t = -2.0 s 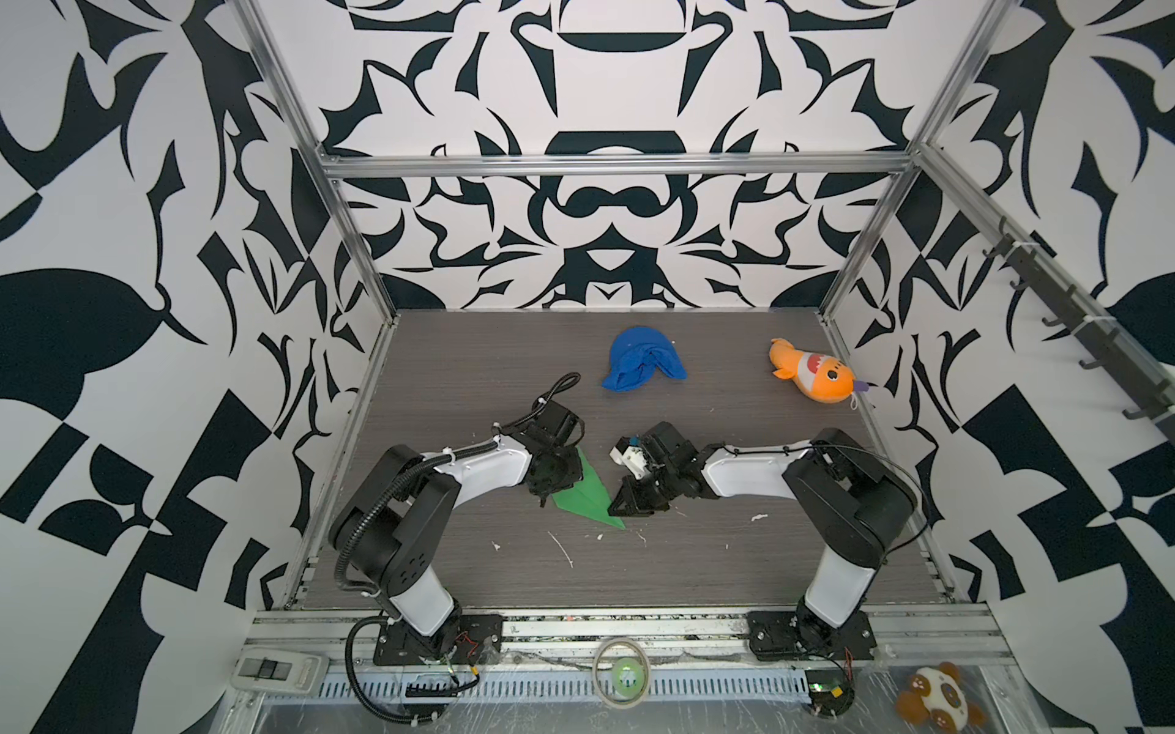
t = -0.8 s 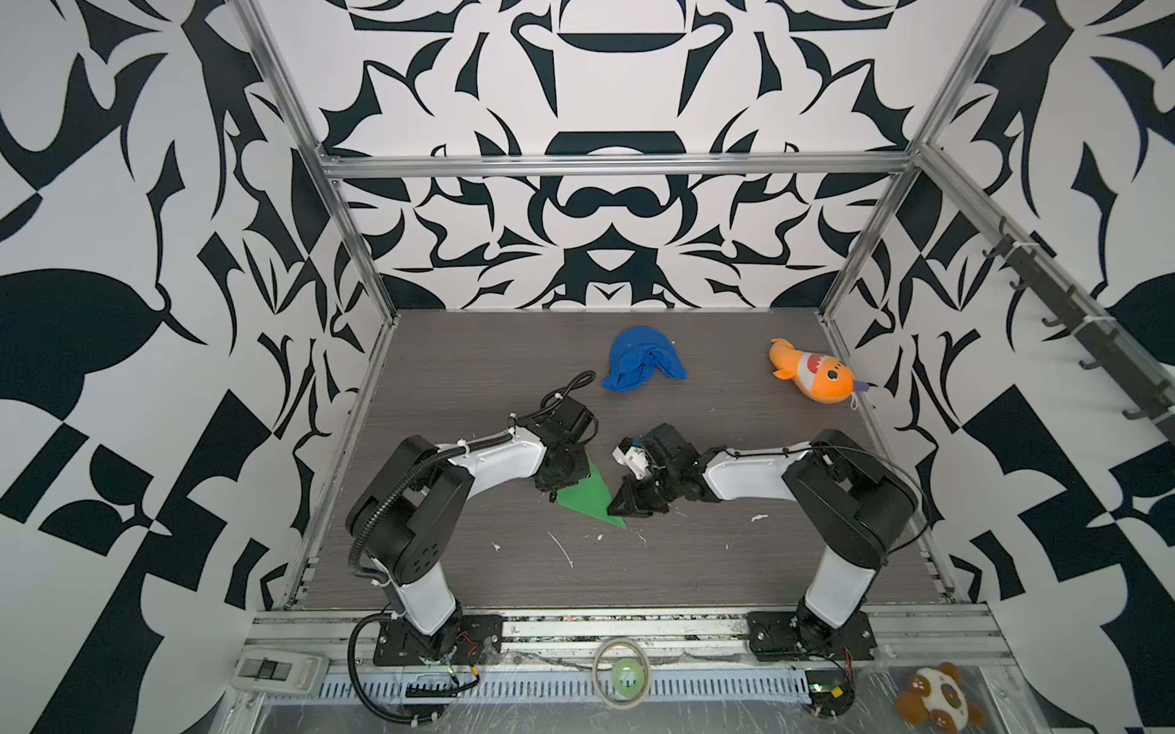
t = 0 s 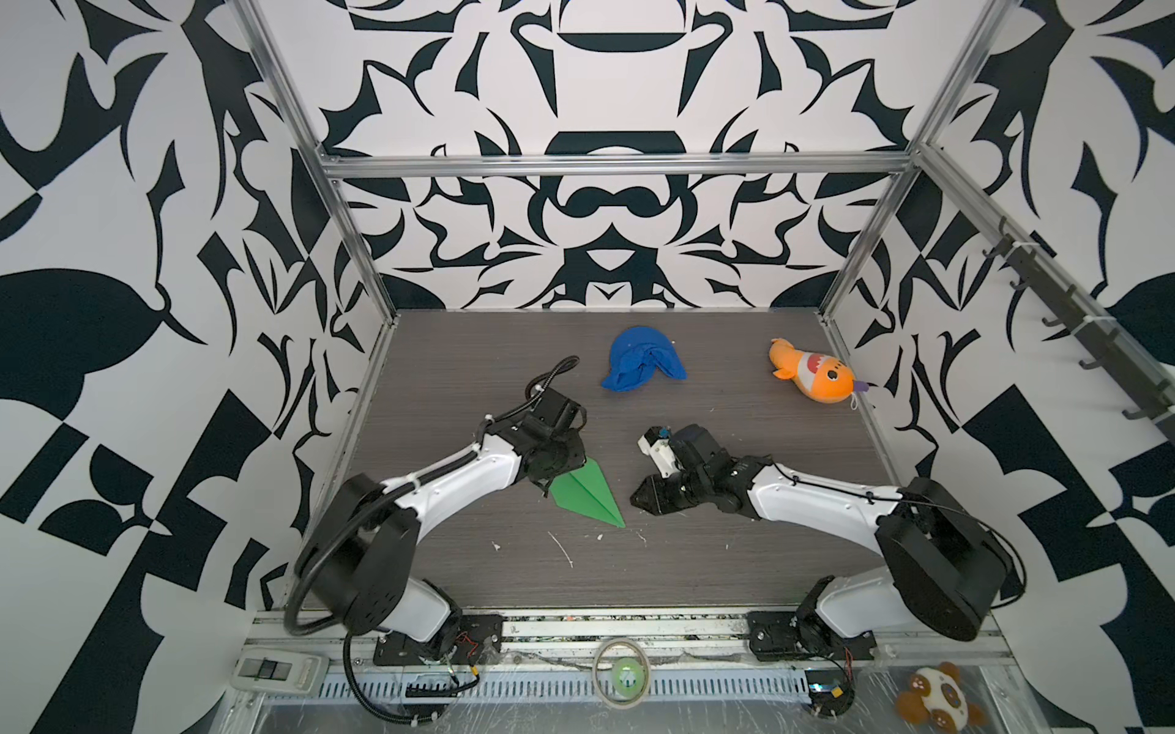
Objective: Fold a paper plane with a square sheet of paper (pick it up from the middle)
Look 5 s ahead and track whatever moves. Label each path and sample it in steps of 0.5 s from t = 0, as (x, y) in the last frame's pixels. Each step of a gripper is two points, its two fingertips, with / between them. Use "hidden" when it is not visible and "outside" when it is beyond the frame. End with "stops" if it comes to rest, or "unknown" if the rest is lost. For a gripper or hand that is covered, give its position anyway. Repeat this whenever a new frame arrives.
green folded paper: (586, 490) (587, 486) (591, 486) (587, 483) (549, 473) (558, 477) (568, 477) (572, 476) (585, 473) stops
robot's left gripper: (565, 460)/(580, 454) (558, 484)/(584, 464) (582, 474)/(594, 464) (585, 460)/(588, 458) (558, 438)/(561, 438) (570, 446)/(574, 447) (581, 453)/(589, 455) (607, 462)/(626, 461) (587, 476)/(603, 473) (579, 473)/(584, 472) (571, 483)/(573, 482)
robot's right gripper: (631, 501)/(638, 500) (614, 485)/(632, 481) (615, 472)/(637, 468) (623, 468)/(648, 463) (652, 457)/(679, 453) (668, 461)/(695, 459) (672, 463)/(699, 462) (676, 470)/(703, 470) (658, 480)/(683, 479) (643, 482)/(666, 481) (627, 484)/(649, 485)

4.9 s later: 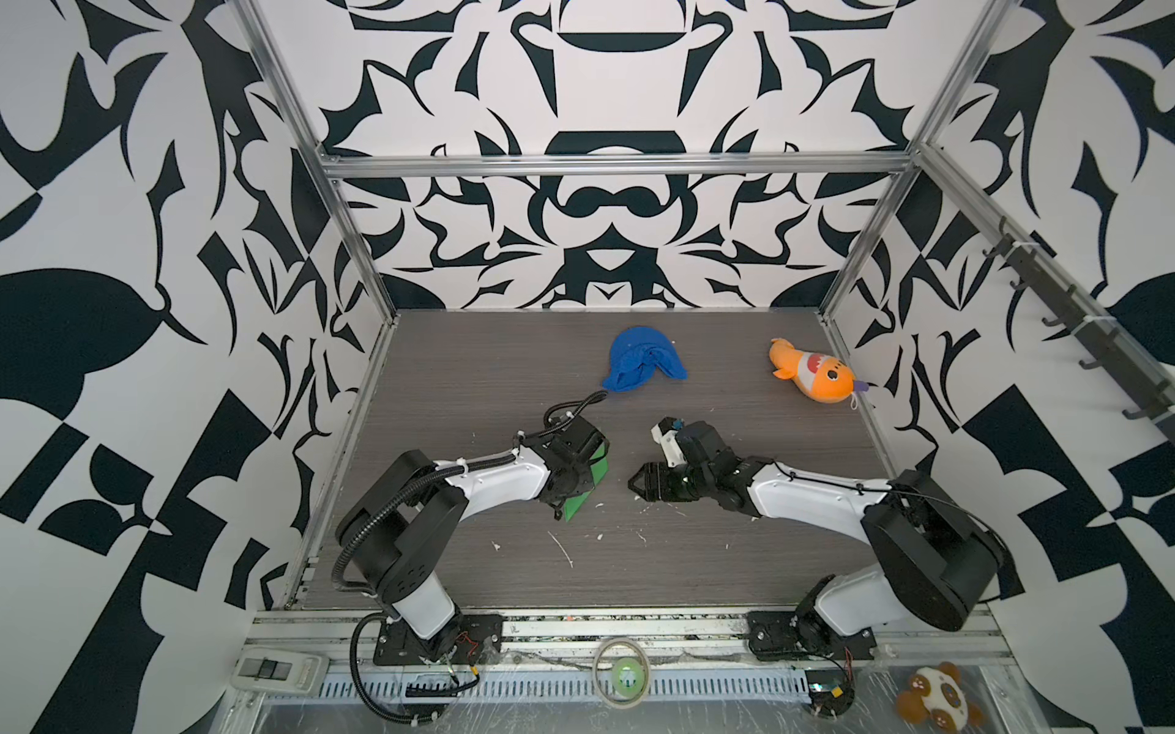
green folded paper: (582, 473) (582, 470) (582, 470) (582, 469) (617, 452) (647, 446) (671, 446) stops
robot's left gripper: (571, 482)/(573, 482) (570, 483)/(572, 482) (571, 483)/(573, 482) (571, 483)/(572, 482) (571, 462)/(599, 455) (608, 458)/(647, 470) (645, 462)/(669, 489) (652, 467)/(661, 479) stops
robot's right gripper: (629, 485)/(650, 485) (609, 480)/(626, 484) (591, 467)/(604, 473) (587, 470)/(592, 474) (616, 462)/(616, 462) (667, 454)/(667, 454) (678, 459)/(678, 459) stops

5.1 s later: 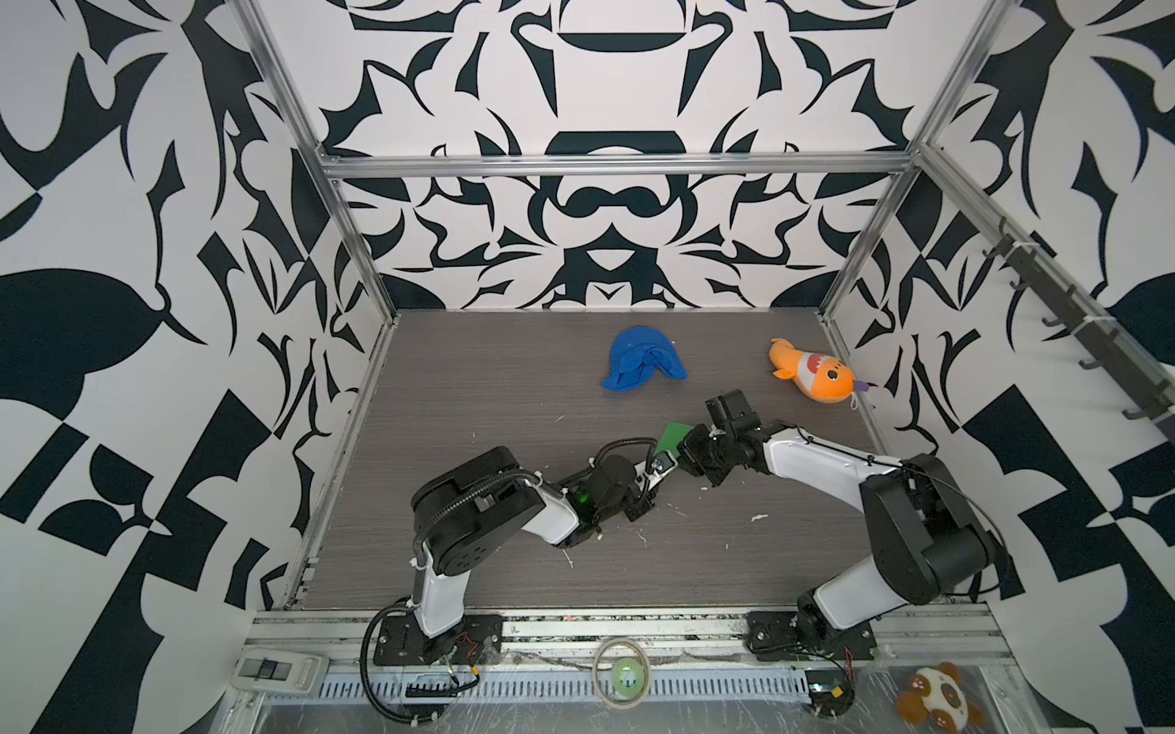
robot's right gripper: (676, 462)/(676, 462) (672, 458)/(679, 468) (676, 442)/(693, 459) (675, 442)/(695, 454) (679, 455)/(699, 462) (679, 467)/(698, 472) (671, 472)/(689, 476) (665, 470)/(683, 472) (657, 464)/(675, 465) stops

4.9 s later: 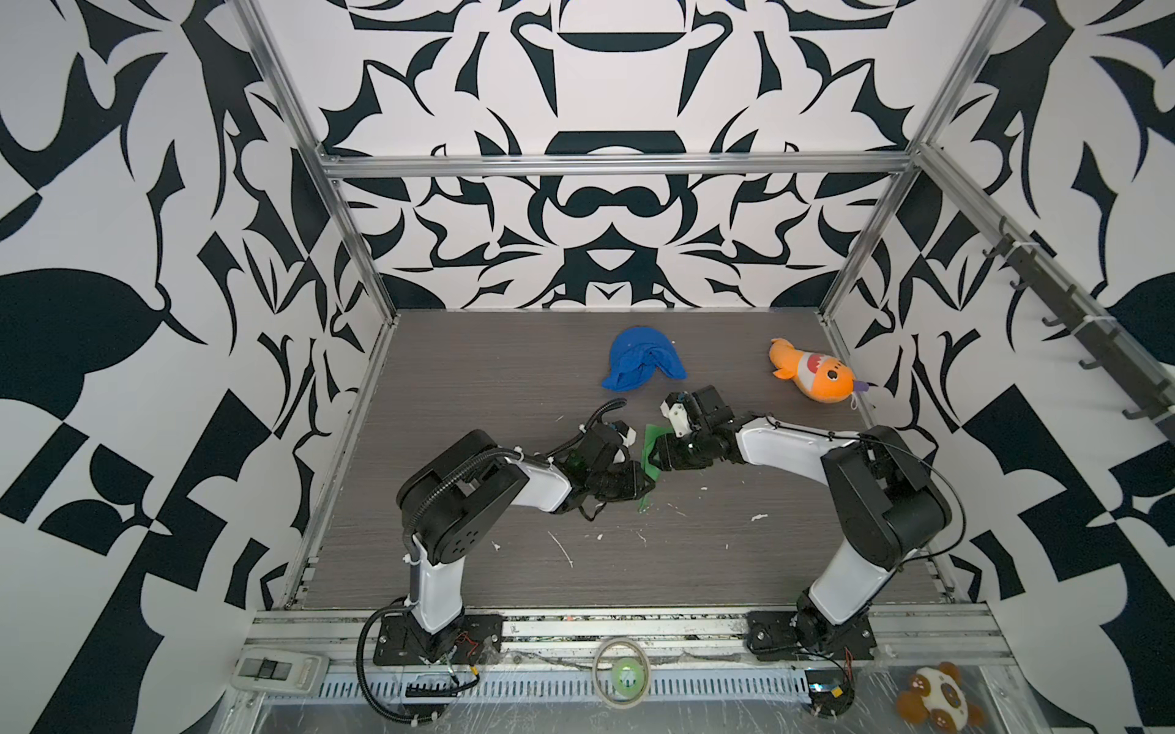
robot's left gripper: (649, 485)/(654, 484) (645, 482)/(646, 482) (644, 482)/(645, 481) (643, 481)/(644, 481) (642, 480)/(642, 480) (642, 479)/(642, 479) (641, 479)/(642, 479) (632, 480)/(637, 478) (630, 477)/(636, 475) (629, 484)/(632, 483) (629, 491)/(631, 490)

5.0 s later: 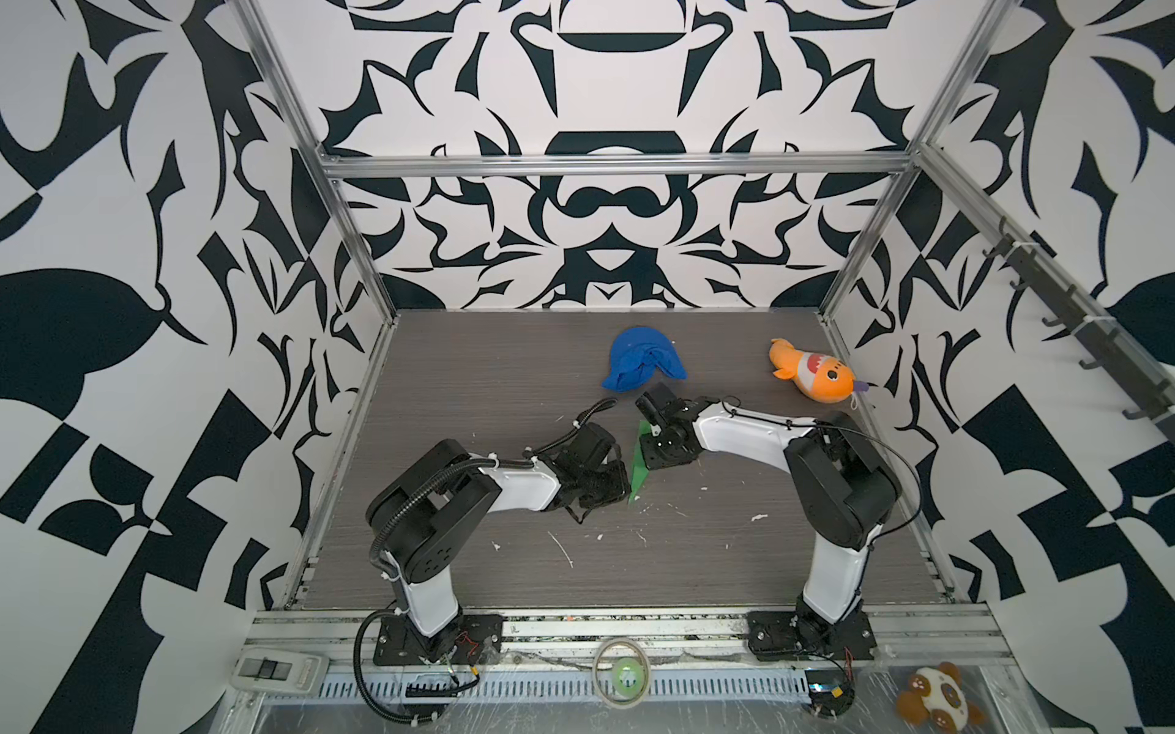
robot's left gripper: (629, 491)/(631, 490) (642, 471)/(643, 471) (639, 481)/(639, 481) (637, 484)/(637, 484) (631, 485)/(632, 485) (627, 487)/(627, 487) (621, 494)/(621, 494) stops
robot's right gripper: (652, 464)/(670, 461) (652, 464)/(670, 461) (652, 464)/(670, 461) (650, 461)/(668, 458) (649, 453)/(664, 450) (636, 474)/(638, 473) (628, 480)/(629, 479) (626, 478)/(627, 477) (630, 461)/(631, 461) (630, 462)/(631, 462) (628, 470)/(628, 470)

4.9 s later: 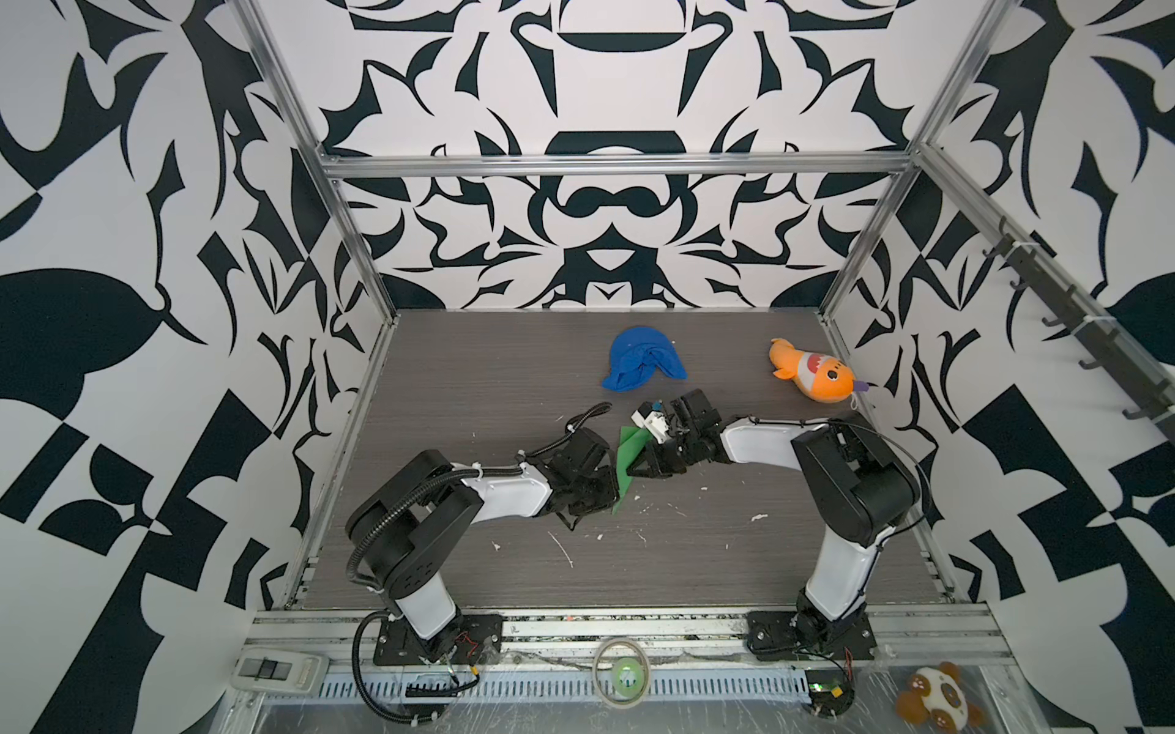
robot's right gripper: (628, 472)/(629, 472) (634, 463)/(634, 463) (636, 448)/(636, 448) (645, 429)/(645, 429) (634, 464)/(634, 464) (629, 460)/(629, 460) (634, 465)/(634, 465) (637, 460)/(637, 460) (646, 450)/(646, 450) (655, 429)/(655, 429) (661, 432)/(661, 432)

